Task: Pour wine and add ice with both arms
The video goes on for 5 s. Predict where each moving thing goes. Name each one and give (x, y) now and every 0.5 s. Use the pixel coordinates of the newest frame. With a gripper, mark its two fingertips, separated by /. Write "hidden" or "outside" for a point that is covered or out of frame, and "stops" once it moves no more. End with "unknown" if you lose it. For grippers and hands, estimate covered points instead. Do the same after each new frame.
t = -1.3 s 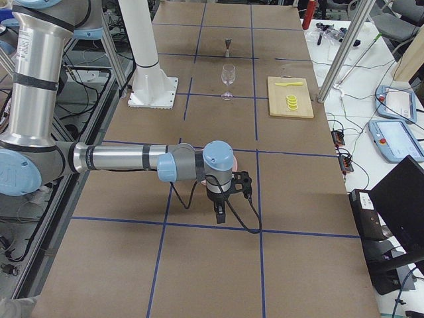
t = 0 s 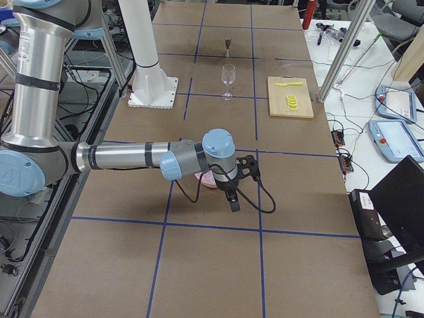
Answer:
robot's left gripper: outside outside outside (251, 8)/(245, 13) (243, 24)/(239, 29) (234, 33)/(231, 39) (228, 39)/(226, 46) (225, 45)/(224, 52) (226, 50)/(225, 54) stops
robot's right gripper: (228, 188)/(235, 209) (232, 183)/(239, 203) (236, 177)/(245, 197) (234, 177)/(243, 197) stops

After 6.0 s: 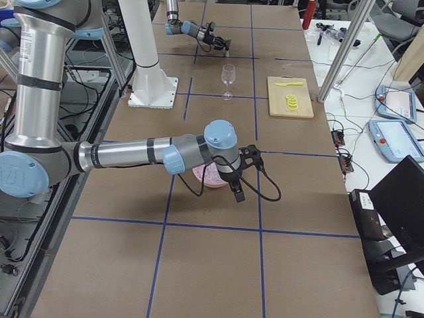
steel jigger: (228, 48) (228, 48) (228, 48) (228, 48) (228, 48) (229, 49) (230, 51) (231, 53) (231, 56) stops
robot's left gripper: (227, 50)/(226, 53) (227, 50)/(226, 53) (226, 51)/(226, 53) (227, 51)/(226, 52) (227, 49)/(227, 51) (228, 51)/(227, 53) (230, 55)/(229, 57) (231, 60)/(230, 63) (232, 61)/(230, 64) (234, 59)/(232, 63) (235, 57)/(233, 60)

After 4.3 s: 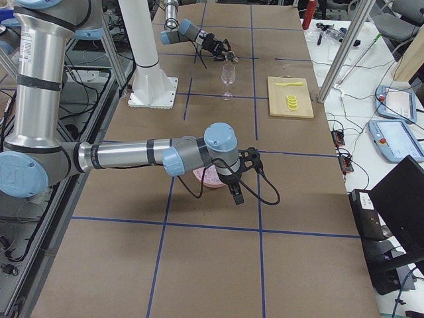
steel jigger: (232, 57) (233, 56) (234, 55) (234, 54) (235, 52) (236, 51) (236, 48) (237, 47) (237, 45) stops
robot's left gripper: (233, 61)/(231, 64) (235, 58)/(233, 61) (235, 56)/(233, 60) (236, 55)/(234, 58) (236, 54)/(234, 57) (236, 52)/(235, 55) (238, 48)/(237, 52) (238, 53)/(236, 56) (237, 54)/(236, 56) (235, 49)/(235, 50) (236, 45)/(236, 46)

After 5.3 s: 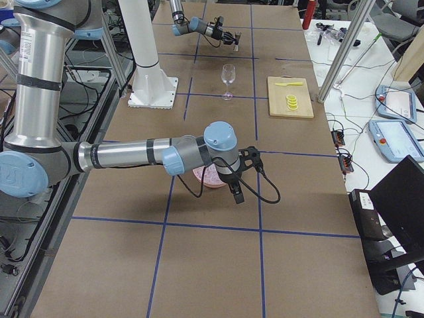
steel jigger: (237, 41) (234, 44) (232, 45) (231, 47) stops
robot's left gripper: (236, 45)/(236, 47) (233, 48)/(233, 49) (230, 51)/(230, 52) (230, 51)/(229, 53) (230, 44)/(228, 50) (231, 37)/(230, 43) (236, 35)/(233, 42) (249, 24)/(244, 31) outside/(251, 5) outside outside
robot's right gripper: (231, 180)/(239, 200) (231, 180)/(239, 200) (232, 178)/(240, 199) (231, 179)/(239, 200) (232, 178)/(240, 199) (232, 178)/(240, 198) (232, 178)/(240, 198) (232, 179)/(240, 199) (232, 179)/(240, 199) (232, 178)/(240, 198) (232, 166)/(239, 186)

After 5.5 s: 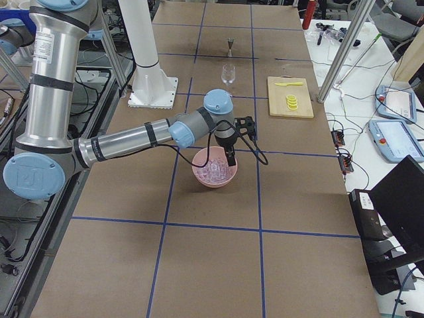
clear ice cube: (214, 175) (214, 175) (214, 175) (214, 175) (214, 169) (214, 159) (220, 130) (226, 100) (230, 76) (229, 69) (228, 70)
robot's right gripper: (229, 147)/(233, 165) (222, 150)/(224, 167) (219, 157)/(220, 172) (215, 162)/(216, 175) (214, 164)/(215, 172) (215, 156)/(216, 160) (226, 126)/(227, 130) (232, 93)/(232, 97) (232, 69)/(232, 73) (230, 63)/(230, 66) (228, 65)/(228, 68)

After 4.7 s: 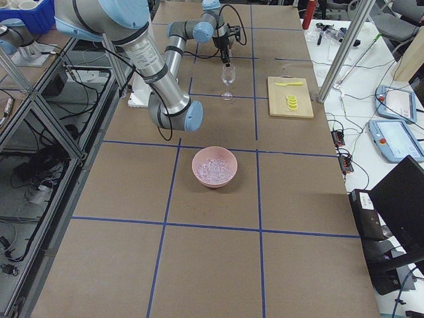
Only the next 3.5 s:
clear ice cube: (228, 66) (228, 73) (228, 79) stops
robot's right gripper: (228, 64)/(228, 67) (228, 63)/(228, 68) (226, 58)/(226, 68) (233, 68)/(235, 79) (241, 109)/(246, 122) (229, 175)/(232, 193) (217, 198)/(219, 220) (215, 197)/(217, 219)

